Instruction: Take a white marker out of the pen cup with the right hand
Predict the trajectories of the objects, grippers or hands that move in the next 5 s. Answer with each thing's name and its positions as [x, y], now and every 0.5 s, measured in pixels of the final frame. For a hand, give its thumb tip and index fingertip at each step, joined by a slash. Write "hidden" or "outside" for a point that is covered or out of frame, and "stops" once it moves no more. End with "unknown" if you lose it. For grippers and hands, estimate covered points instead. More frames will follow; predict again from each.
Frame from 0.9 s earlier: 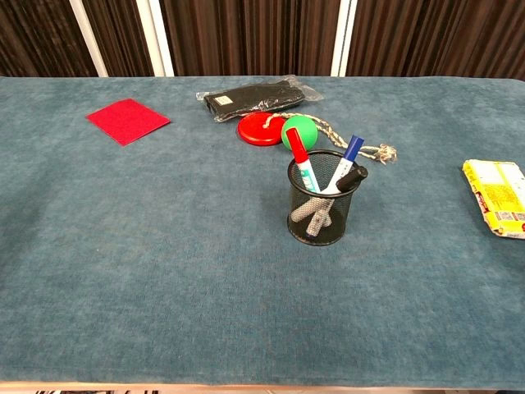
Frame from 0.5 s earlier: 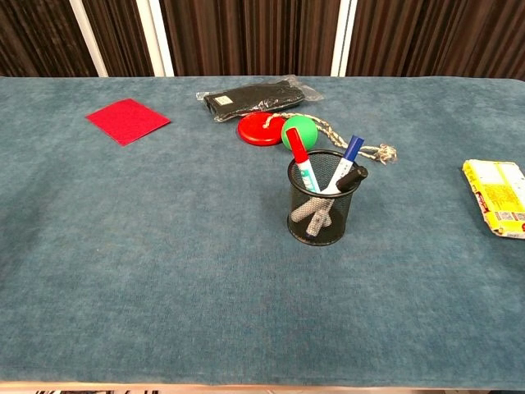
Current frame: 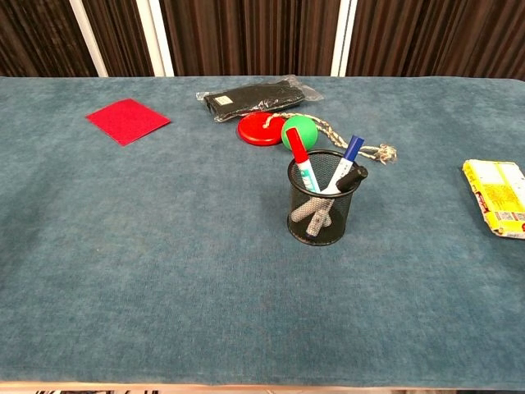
white marker with black cap: [327, 195] [327, 195] [327, 195] [327, 195] [327, 195] [327, 195] [327, 195] [327, 195] [328, 195] [330, 189] [341, 143]
right robot hand: outside outside [500, 161]/[470, 104] [421, 171]/[399, 131] [367, 191]/[349, 160] [346, 189]/[335, 163] [343, 191]/[337, 169] [342, 192]/[340, 175] [343, 190]/[343, 175] [343, 181]/[343, 169] [356, 131]/[358, 119]

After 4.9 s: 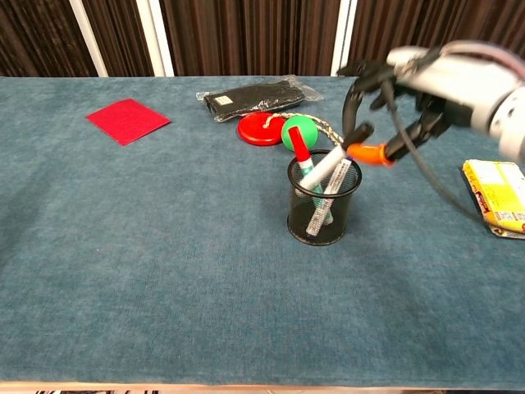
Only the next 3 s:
white marker with black cap: [333, 160] [373, 74] [405, 76] [413, 118] [425, 176] [435, 207] [435, 208]
right robot hand: [347, 150]/[349, 138] [394, 54]/[396, 41] [422, 57]/[424, 46] [423, 106]/[426, 96] [422, 145]/[413, 114] [433, 150]/[418, 86] outside

